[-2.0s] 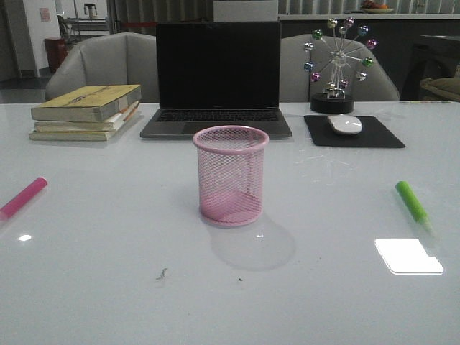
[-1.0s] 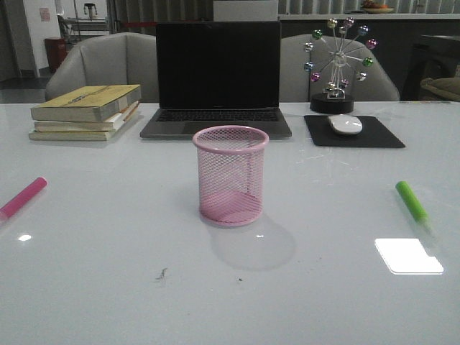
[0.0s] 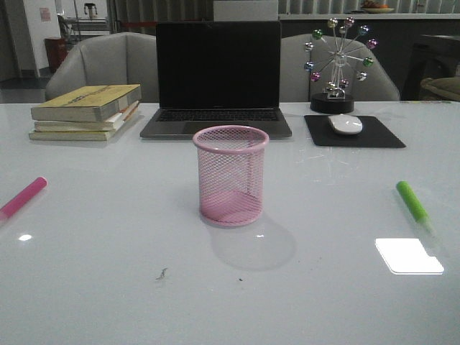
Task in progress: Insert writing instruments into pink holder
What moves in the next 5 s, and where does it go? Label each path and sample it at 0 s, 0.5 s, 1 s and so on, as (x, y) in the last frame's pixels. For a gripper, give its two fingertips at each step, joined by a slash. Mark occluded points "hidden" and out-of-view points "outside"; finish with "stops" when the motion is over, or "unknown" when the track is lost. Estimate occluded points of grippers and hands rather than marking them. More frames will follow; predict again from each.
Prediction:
green marker: (417, 208) (417, 208) (417, 208) (417, 208) (417, 208) (417, 208) (417, 209) (418, 210) (383, 114) (287, 58) (239, 114)
robot's right gripper: outside outside outside outside (414, 171)/(457, 172) (391, 190)/(430, 191) (388, 205)/(426, 205) (396, 203)/(417, 203) (360, 99)/(380, 99) (263, 14)/(283, 16) (211, 90)/(230, 88)

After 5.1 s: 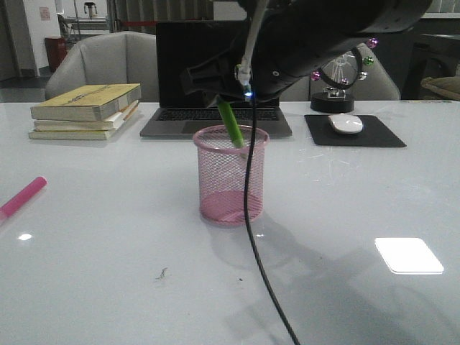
green marker: (233, 128) (233, 140) (232, 151) (232, 163) stops
robot's left gripper: outside outside outside outside outside outside outside/(18, 97) outside/(27, 156) (1, 196)/(31, 193) (2, 211)/(32, 208) (10, 210)/(27, 208)
robot's right gripper: (211, 101)/(230, 99) (214, 126)/(238, 122) (235, 61)/(262, 60) (403, 7)/(436, 5) outside outside outside outside stops

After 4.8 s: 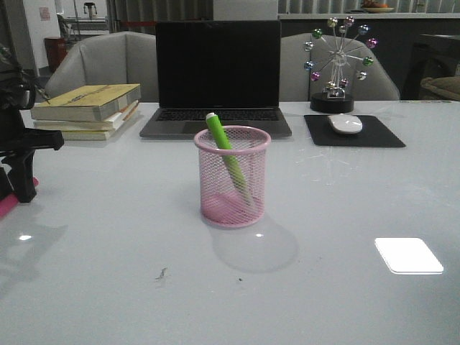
pink marker: (11, 202) (22, 180) (85, 34) (183, 31) (225, 84) (229, 126) (236, 145) (246, 160) (249, 163) stops
robot's left gripper: (9, 210)/(27, 209) (24, 187)/(39, 187) (91, 6)/(105, 5) outside (237, 55)/(253, 51) (233, 103)/(248, 100) (219, 73)/(253, 66) outside outside outside outside

